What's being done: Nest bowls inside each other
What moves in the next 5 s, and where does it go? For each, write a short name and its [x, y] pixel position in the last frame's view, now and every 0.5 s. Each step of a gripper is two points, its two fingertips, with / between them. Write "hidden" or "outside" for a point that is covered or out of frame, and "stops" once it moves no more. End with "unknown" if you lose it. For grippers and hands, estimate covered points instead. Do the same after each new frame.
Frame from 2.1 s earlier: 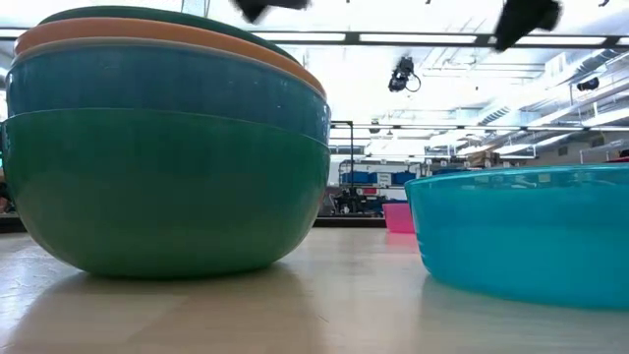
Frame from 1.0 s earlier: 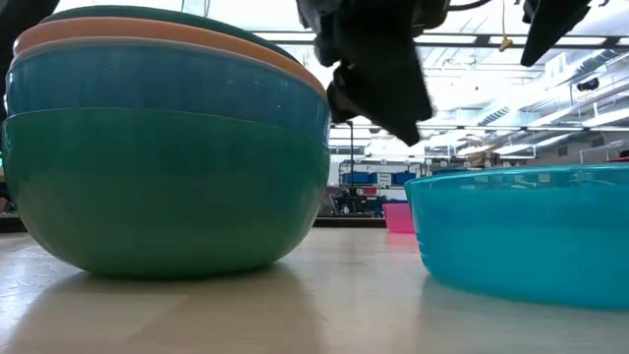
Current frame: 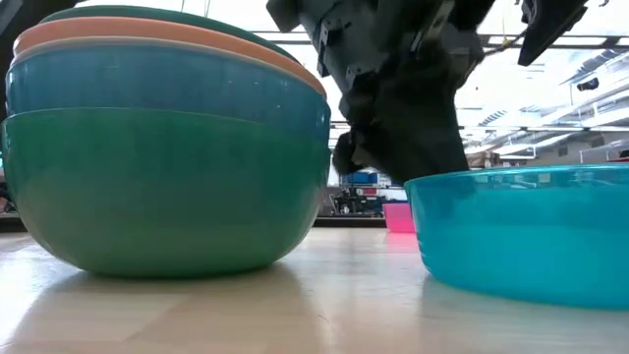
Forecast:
translucent teal bowl: [552, 235] [545, 189] [430, 13] [194, 5] [185, 32] [185, 68] hidden hidden hidden hidden hidden
robot's left gripper: [450, 207]/[472, 193] [488, 213]/[490, 212] [379, 43]/[379, 43] [201, 18]/[201, 17] [235, 77]/[234, 74] [220, 91]/[218, 83] [222, 51]/[220, 40] [255, 45]/[256, 39] outside outside outside
robot's right gripper: [524, 57]/[522, 63] [522, 57]/[520, 63] [518, 58]/[517, 64] [515, 64]/[513, 71] [511, 64]/[510, 70] [511, 64]/[509, 70] [509, 65]/[508, 71] [469, 69]/[471, 71] [396, 157]/[401, 159] [384, 198]/[390, 199] [392, 229]/[393, 229]

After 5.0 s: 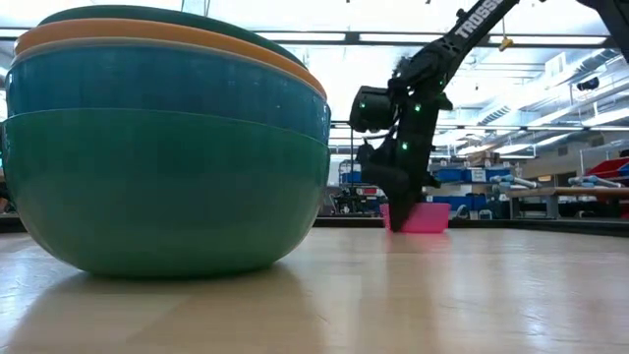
translucent pink bowl: [416, 217] hidden [272, 18] [235, 42] [222, 44] hidden hidden hidden hidden hidden hidden
large green bowl: [166, 192] [166, 192] [166, 192] [167, 192] [169, 193] [169, 193] [169, 193] [221, 199] [309, 204] [396, 209] [396, 209]
blue bowl: [168, 140] [168, 140] [168, 140] [169, 140] [171, 141] [171, 141] [171, 141] [222, 152] [309, 165] [396, 178] [396, 178]
beige bowl: [168, 129] [168, 129] [168, 129] [169, 128] [171, 127] [171, 127] [171, 127] [223, 146] [310, 159] [396, 173] [396, 173]
orange bowl: [170, 111] [170, 111] [170, 111] [171, 107] [173, 105] [173, 105] [173, 105] [226, 126] [312, 144] [397, 162] [397, 162]
dark green bowl: [172, 91] [172, 91] [172, 91] [182, 86] [177, 93] [177, 93] [177, 93] [227, 111] [311, 132] [394, 152] [394, 152]
robot's left gripper: outside outside outside outside outside outside outside [86, 102]/[74, 92] [273, 158]/[274, 157] [307, 102]/[308, 100] outside
robot's right gripper: [392, 229]/[393, 229] outside outside outside outside/[261, 16] outside outside outside outside outside outside

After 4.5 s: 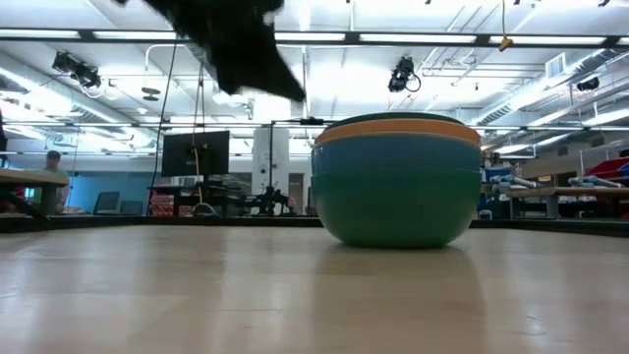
robot's left gripper: [307, 102]/[308, 100] outside outside outside outside outside [150, 51]/[148, 49] [164, 84]/[164, 83] stops
robot's right gripper: outside outside outside outside outside outside [496, 55]/[487, 64] [480, 77]/[476, 84] [475, 84]/[472, 90] stops

